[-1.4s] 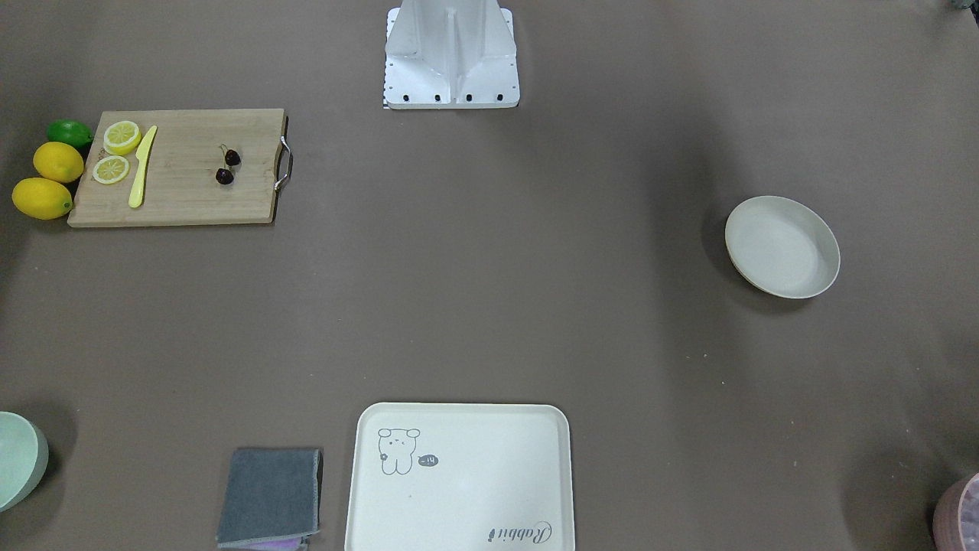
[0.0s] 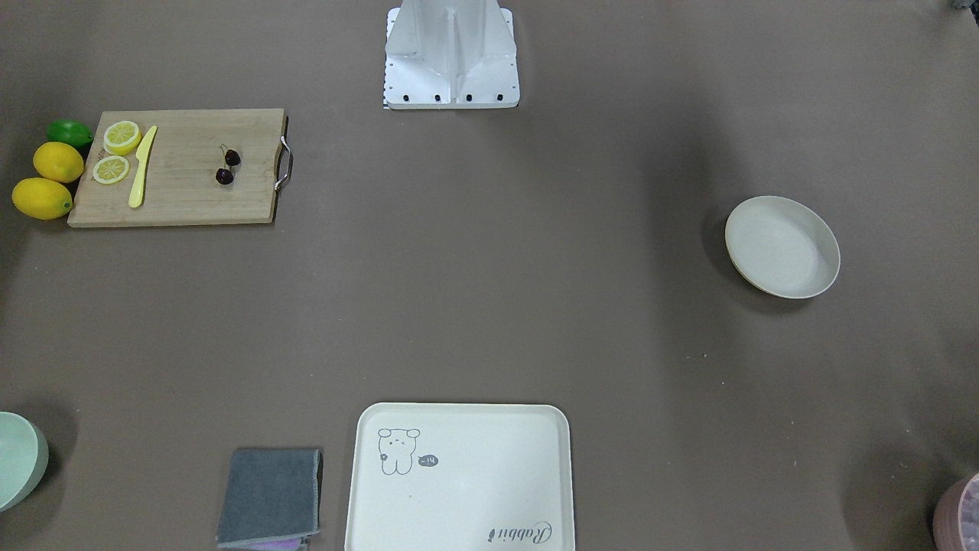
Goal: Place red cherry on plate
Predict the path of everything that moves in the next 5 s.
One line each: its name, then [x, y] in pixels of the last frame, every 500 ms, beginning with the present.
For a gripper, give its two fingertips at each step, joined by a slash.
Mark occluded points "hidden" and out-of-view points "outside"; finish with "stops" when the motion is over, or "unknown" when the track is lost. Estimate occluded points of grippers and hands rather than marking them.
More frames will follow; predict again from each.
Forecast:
robot's left gripper: outside outside outside outside outside outside outside [915, 255]/[866, 245] [847, 257]/[804, 244] [817, 248]/[806, 244] [839, 241]/[837, 240]

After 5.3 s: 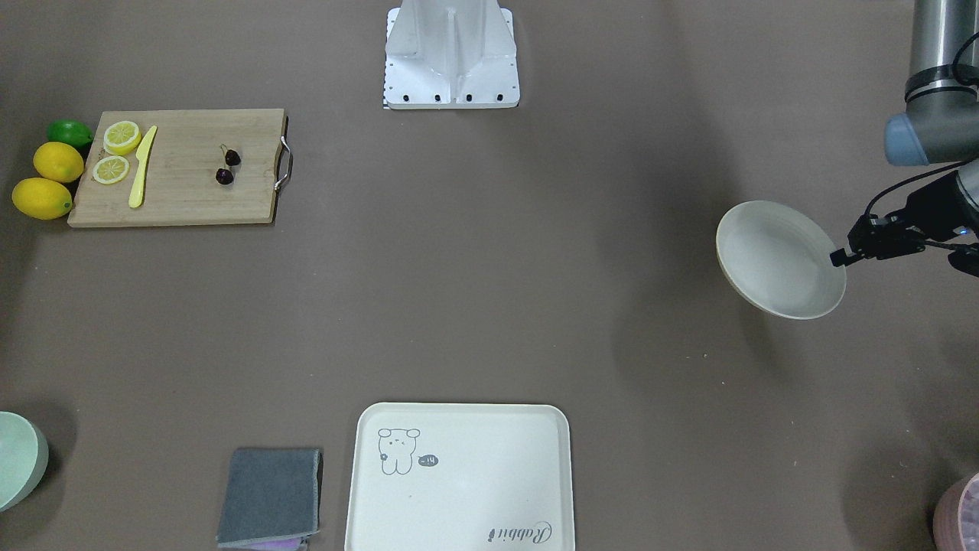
round cream plate: [782, 260] [634, 286] [528, 278] [463, 250] stops
robot's left gripper: [832, 263]/[831, 262] [709, 302]/[707, 302] [565, 253]/[563, 253] [520, 237]/[518, 237] [526, 241]/[511, 242] [600, 276]/[550, 277] [676, 304]/[620, 301] [708, 311]/[650, 309] stops
robot's right gripper: outside outside outside outside outside outside [153, 205]/[98, 201] [230, 179]/[181, 176] [257, 164]/[210, 161] [247, 160]/[219, 158] [235, 153]/[234, 153]

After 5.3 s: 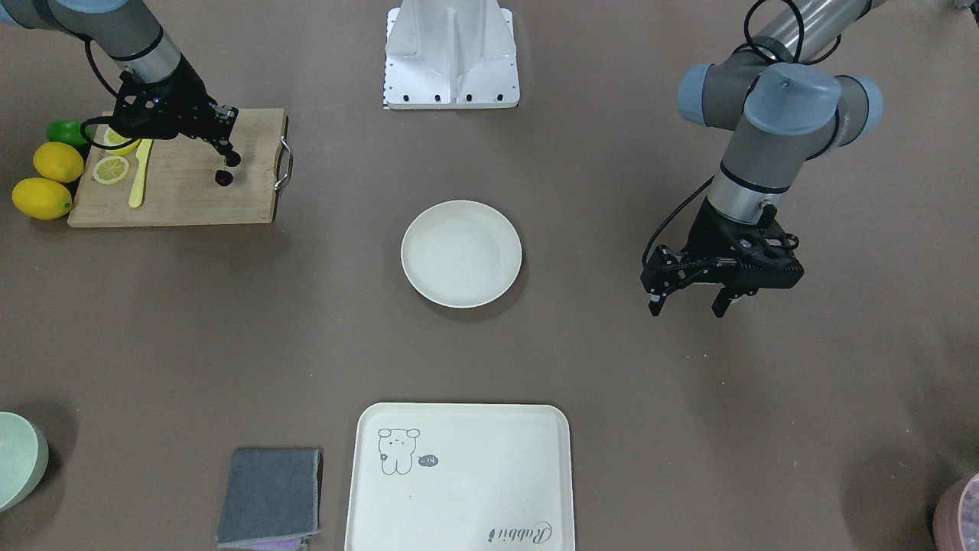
pair of dark red cherries: [228, 168] [299, 196] [369, 224] [433, 248] [446, 251] [459, 253] stops
robot's left gripper: [714, 315]/[655, 313] [796, 340]/[731, 335] [876, 348]/[808, 344] [899, 349]/[830, 345] [904, 347]/[835, 345] [910, 339]/[843, 338] [968, 314]/[902, 308] outside outside outside outside
robot's right gripper: [233, 156]/[232, 156] [288, 187]/[287, 187] [383, 242]/[382, 242] [438, 236]/[437, 236] [465, 238]/[464, 238] [481, 239]/[444, 240] [378, 256]/[318, 259] [144, 278]/[76, 288] outside outside outside

